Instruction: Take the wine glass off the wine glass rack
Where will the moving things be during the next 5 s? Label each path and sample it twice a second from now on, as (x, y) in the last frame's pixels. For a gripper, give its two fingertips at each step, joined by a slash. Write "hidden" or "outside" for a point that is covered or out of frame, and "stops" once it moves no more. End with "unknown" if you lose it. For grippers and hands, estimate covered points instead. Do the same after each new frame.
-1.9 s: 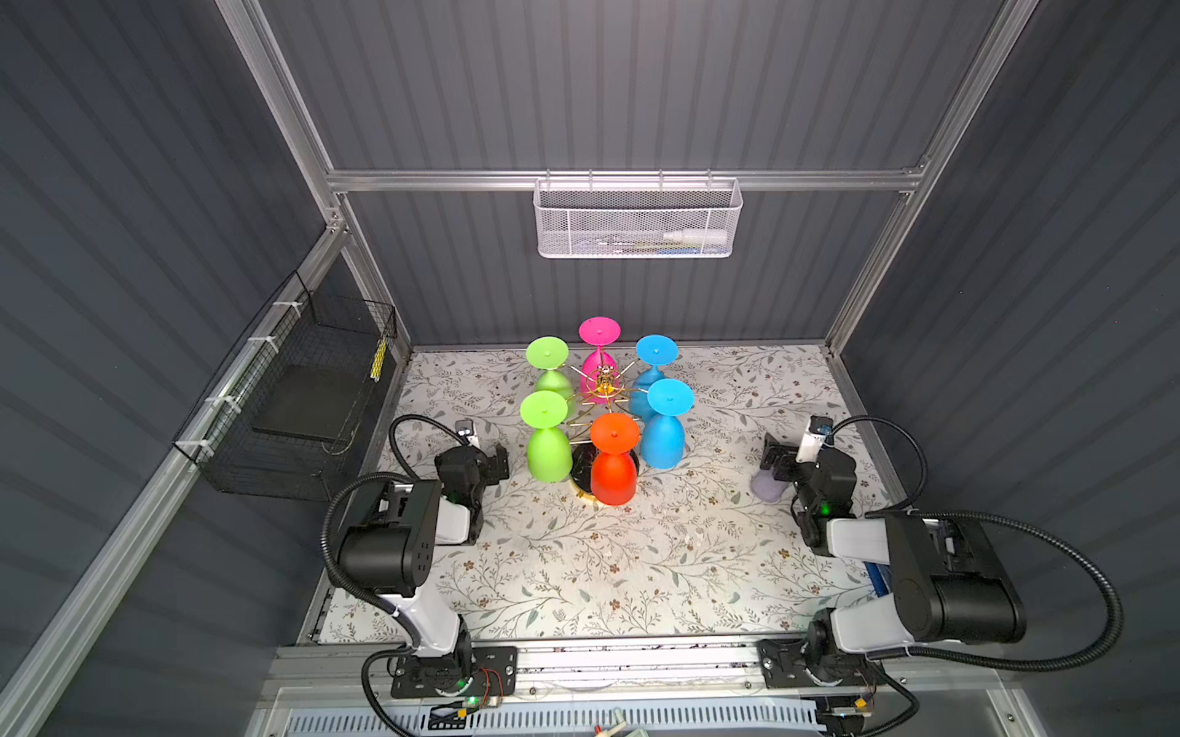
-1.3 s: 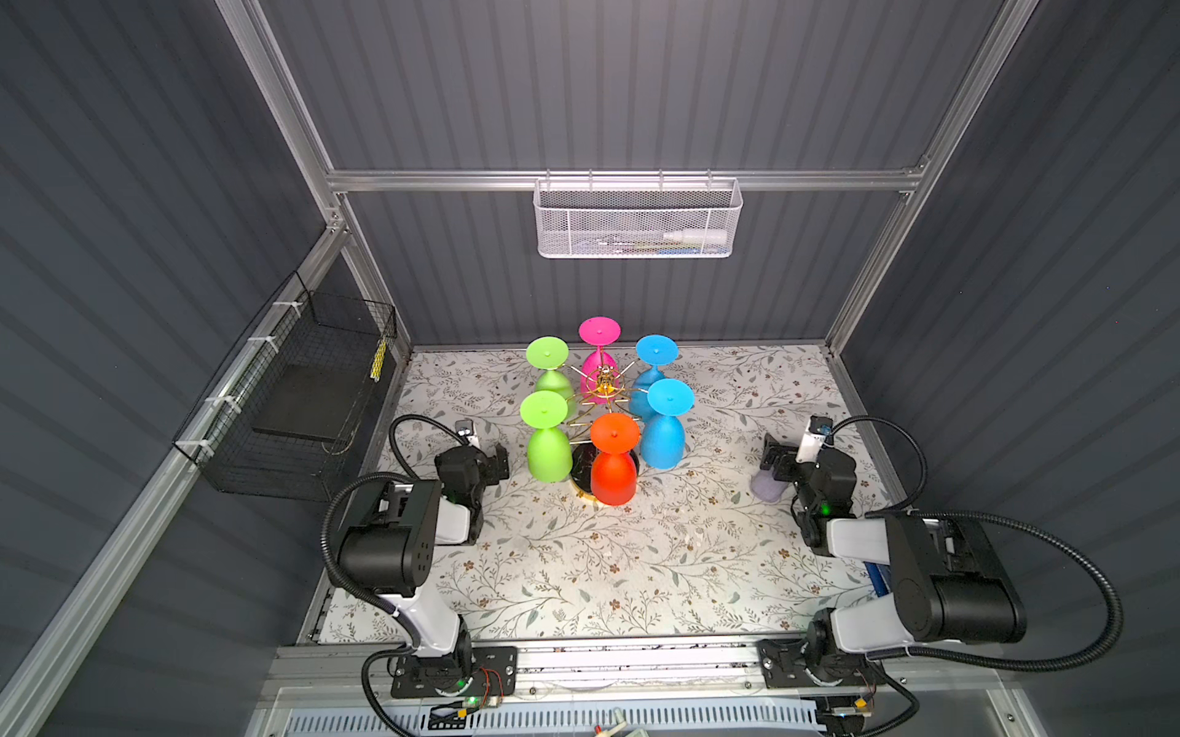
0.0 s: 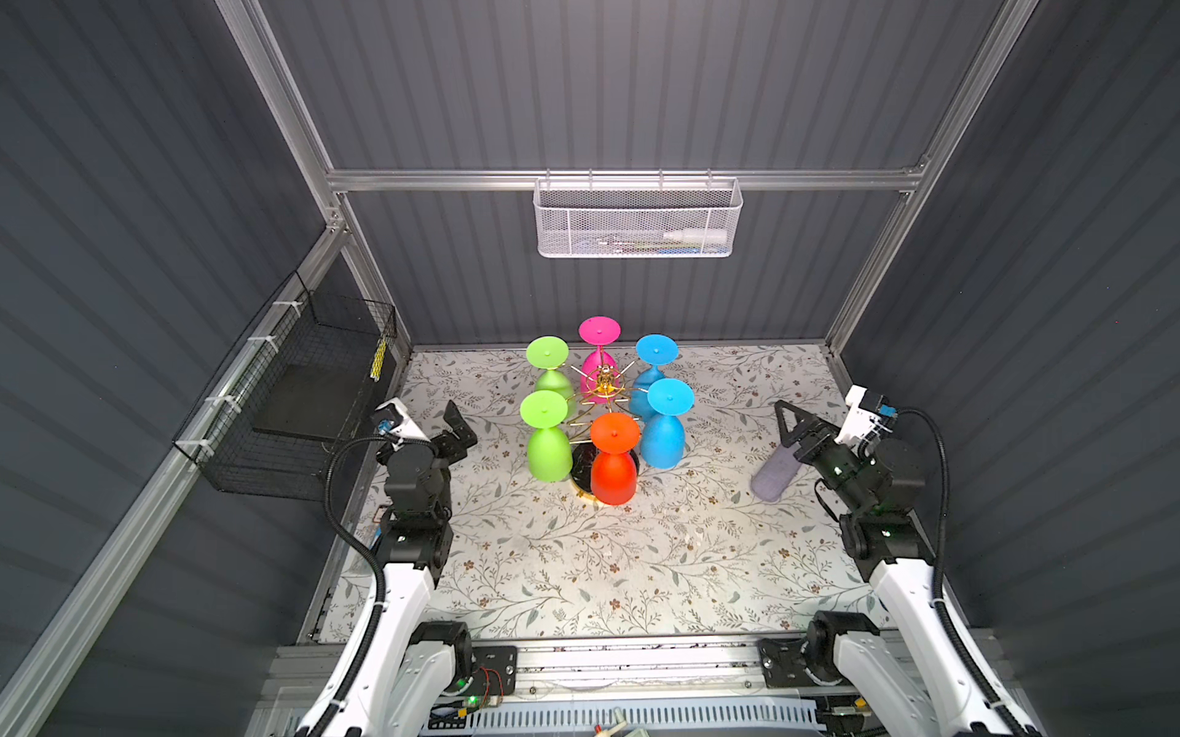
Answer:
blue wine glass: (666, 426) (666, 426) (666, 426) (666, 426) (666, 426) (669, 415) (668, 413) (661, 402) (653, 400) stops
robot's left gripper: (402, 428)/(450, 405) (429, 409)/(477, 395) (464, 398)/(507, 396) (478, 396)/(517, 398) (478, 396)/(517, 397) (477, 397)/(517, 398) (475, 396)/(517, 398) (462, 395)/(508, 395) (452, 396)/(500, 395) stops
robot's right gripper: (781, 404)/(800, 411) (724, 401)/(734, 404) (703, 401)/(712, 407) (689, 393)/(696, 399) (685, 394)/(688, 397) (688, 388)/(688, 389) (688, 387)/(688, 387) (680, 375)/(680, 375) (668, 372)/(669, 372) stops

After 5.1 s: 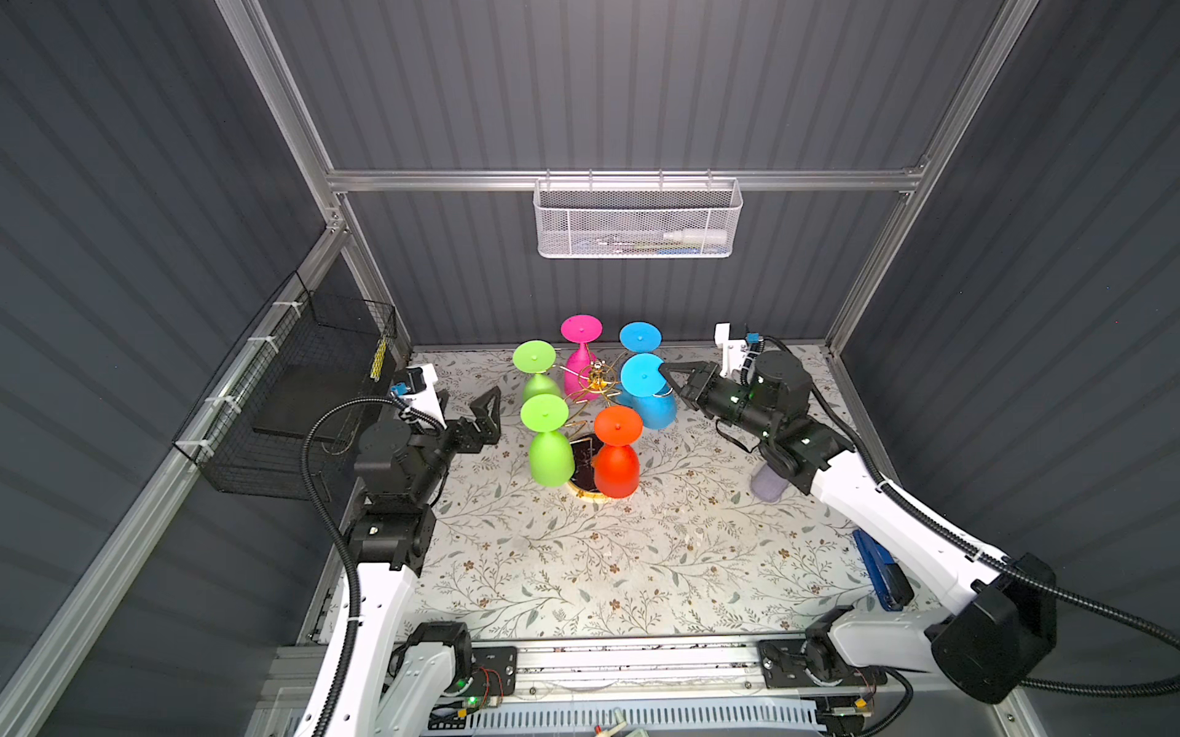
blue wine glass: (649, 392) (647, 397) (655, 408) (676, 420) (718, 409) (726, 370) (696, 363) (680, 353) (668, 340) (666, 339) (666, 352)
robot's left gripper: (448, 392)/(497, 390) (448, 392)/(497, 390) (447, 391)/(496, 389) (445, 384)/(493, 381) (492, 353)/(522, 359) (569, 341)/(589, 359) (627, 350)/(638, 372) (654, 363)/(659, 379) (659, 358)/(659, 359) (655, 341)/(655, 341) (658, 349)/(658, 349)
robot's right gripper: (662, 366)/(662, 366) (656, 370)/(656, 370) (659, 385)/(660, 385) (685, 397)/(685, 397) (730, 397)/(730, 397) (739, 361)/(740, 361) (709, 354)/(710, 354) (686, 358)/(687, 358) (684, 362)/(697, 354) (705, 385)/(752, 354) (667, 374)/(710, 331)

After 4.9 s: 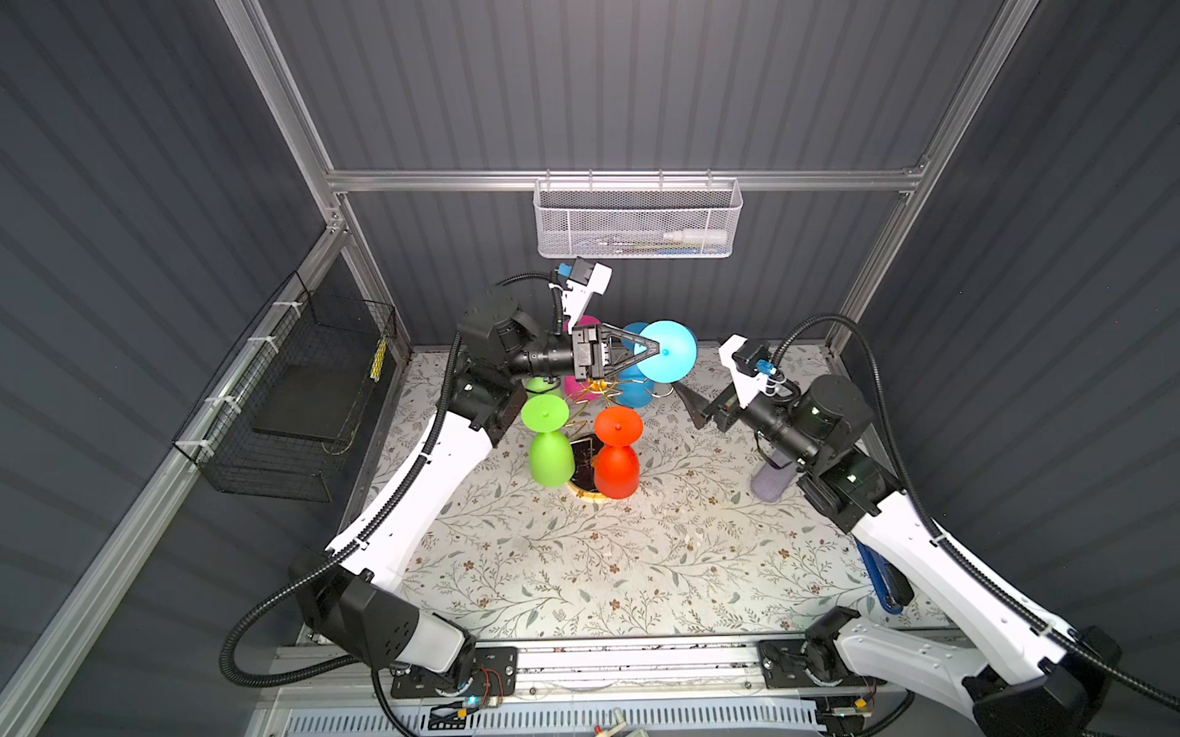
blue wine glass: (666, 352) (666, 352) (677, 348) (712, 346) (704, 379) (693, 392) (683, 396) (679, 399) (678, 390) (670, 369) (663, 365)
robot's left gripper: (658, 348)/(658, 348) (656, 347)/(656, 347) (654, 342)/(655, 343) (605, 314)/(632, 339) (618, 325)/(637, 359) (639, 339)/(650, 373) (648, 338)/(657, 365) (655, 348)/(658, 360) (650, 347)/(651, 349) (615, 335)/(616, 336) (603, 342)/(604, 343)
robot's right gripper: (674, 378)/(718, 337) (647, 362)/(686, 318) (652, 363)/(682, 329) (693, 374)/(726, 350) (687, 409)/(717, 392) (676, 411)/(704, 395) (665, 419)/(693, 402) (659, 422)/(687, 405) (657, 421)/(695, 398) (703, 403)/(736, 383) (724, 390)/(740, 386)

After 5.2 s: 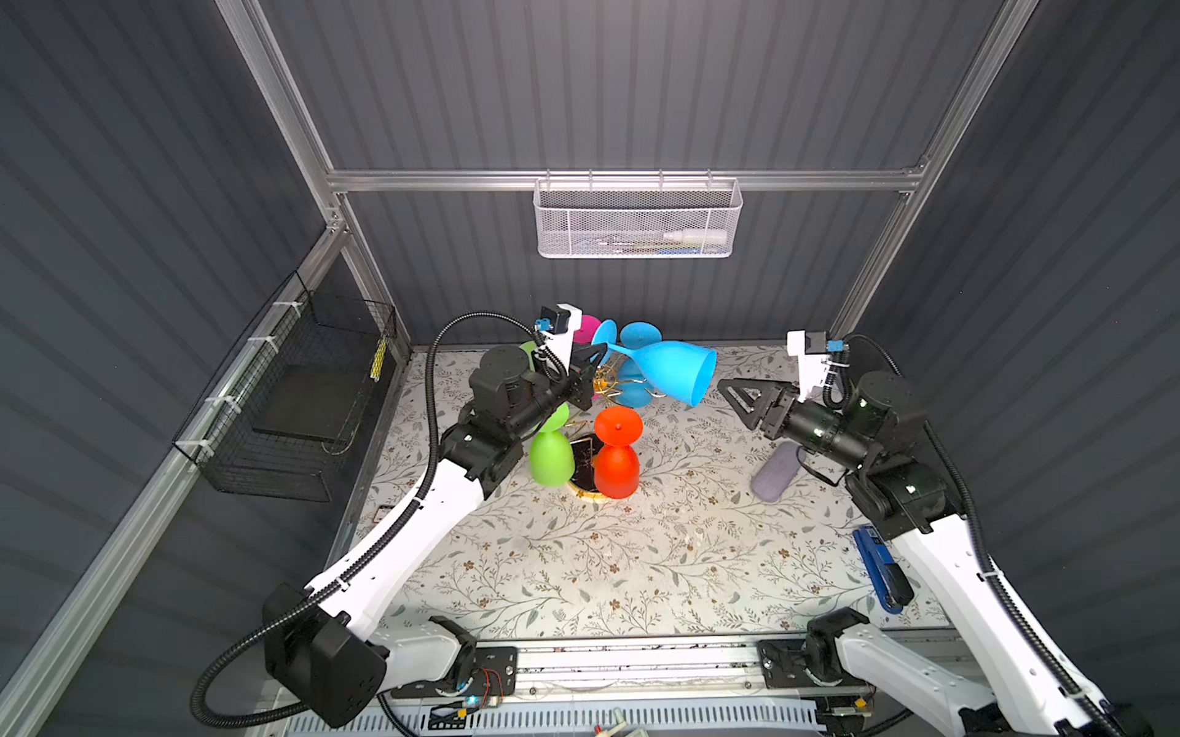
blue wine glass: (664, 365) (662, 365) (674, 361) (695, 358) (715, 359) (733, 375) (732, 383) (706, 377) (698, 386) stops
robot's left gripper: (603, 346)/(605, 347) (601, 346)/(603, 346) (599, 345)/(600, 346) (578, 340)/(606, 349) (508, 340)/(562, 348) (479, 353)/(538, 359) (469, 371)/(528, 377) stops
robot's right gripper: (721, 384)/(734, 381) (706, 373)/(714, 372) (697, 371)/(698, 370) (697, 369)/(697, 369) (776, 374)/(777, 374) (790, 401)/(790, 401) (757, 372)/(758, 372) (729, 357)/(729, 357) (718, 372)/(718, 372) (711, 372)/(721, 370) (718, 343)/(740, 344)

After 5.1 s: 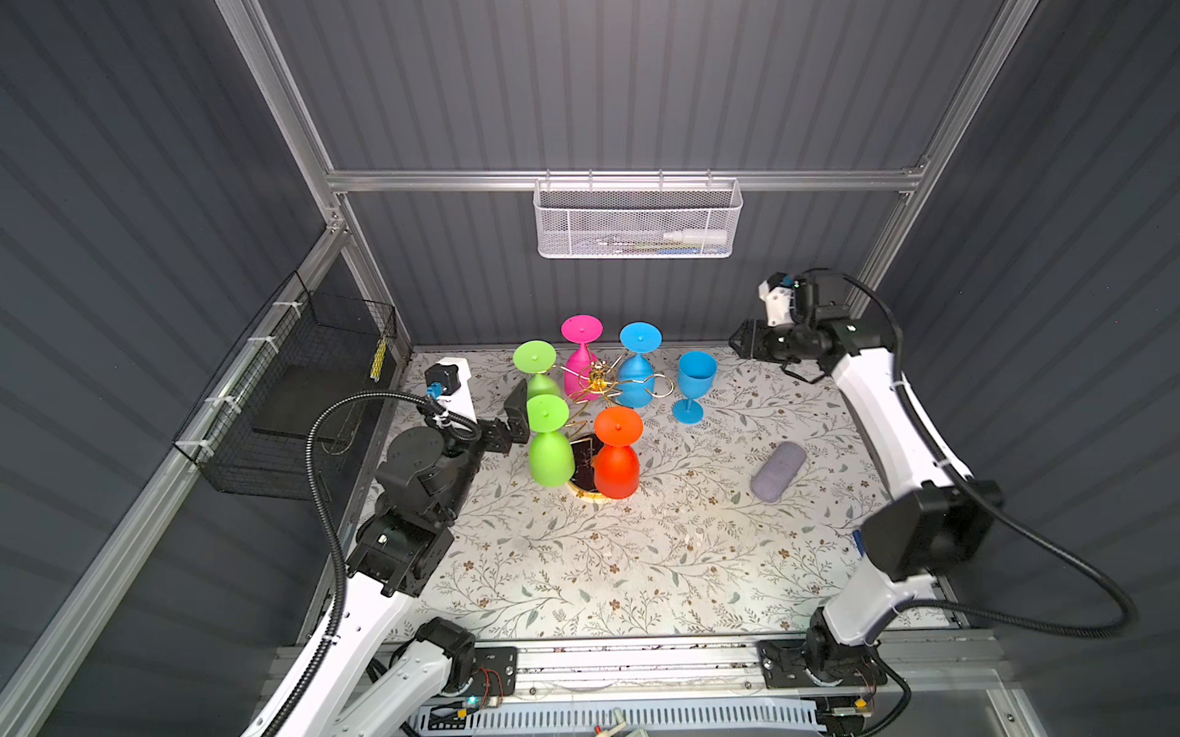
orange wine glass: (618, 453) (618, 453) (618, 453) (618, 453) (619, 445) (619, 435) (619, 422) (615, 418) (611, 415) (607, 411) (620, 424)
robot's right gripper: (730, 339)/(752, 342) (704, 410)/(718, 413) (654, 417)/(664, 420) (638, 416)/(646, 418) (631, 418)/(633, 419) (633, 415)/(633, 415) (632, 400)/(632, 400) (624, 396)/(624, 396) (624, 391)/(624, 391) (618, 386)/(619, 386) (610, 397)/(610, 397)

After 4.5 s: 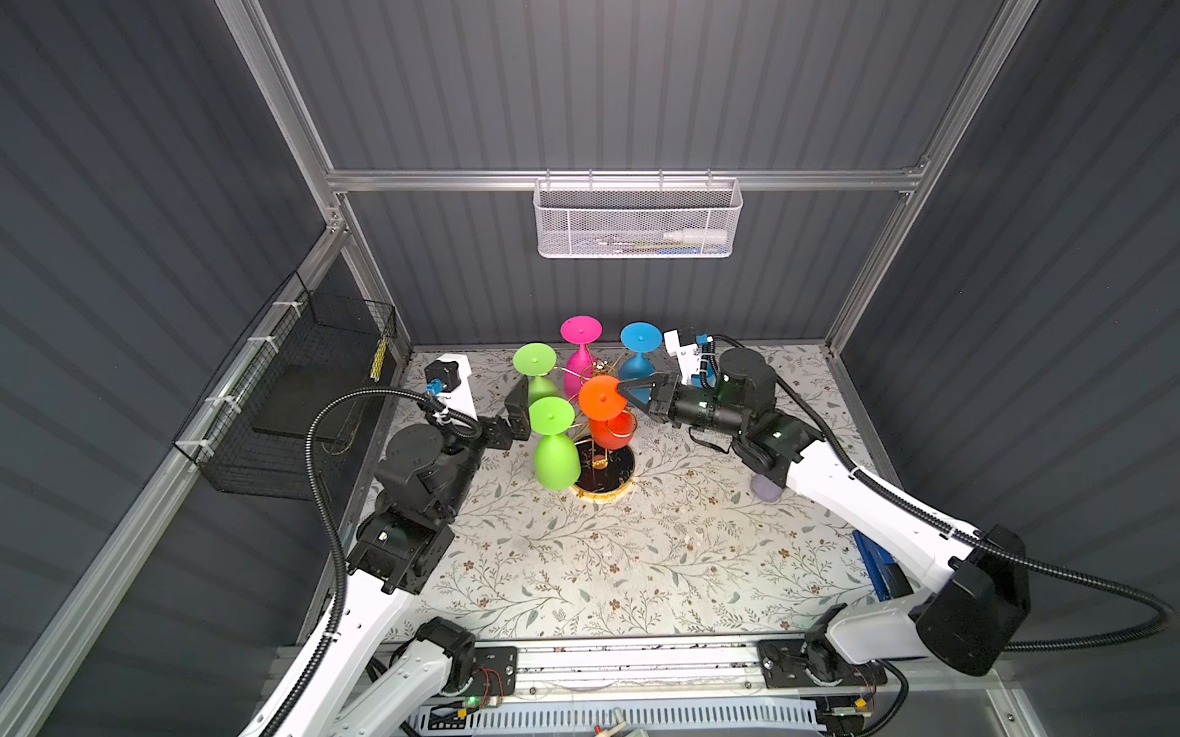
orange wine glass: (607, 411) (620, 424) (634, 437) (648, 442) (661, 414) (674, 385) (665, 374) (660, 371) stops
robot's left gripper: (467, 374)/(527, 380) (467, 374)/(527, 379) (470, 367)/(529, 370) (494, 348)/(544, 352) (591, 337)/(615, 356) (631, 354)/(639, 370) (648, 370)/(650, 379) (651, 370)/(651, 371) (653, 363)/(653, 364) stops
robot's right gripper: (618, 386)/(619, 386) (610, 397)/(610, 397) (629, 421)/(630, 421) (672, 427)/(673, 427) (723, 388)/(723, 388) (693, 373)/(693, 373) (672, 365)/(673, 364) (676, 366)/(681, 361) (708, 397)/(747, 373) (677, 393)/(719, 351) (649, 375)/(687, 330)

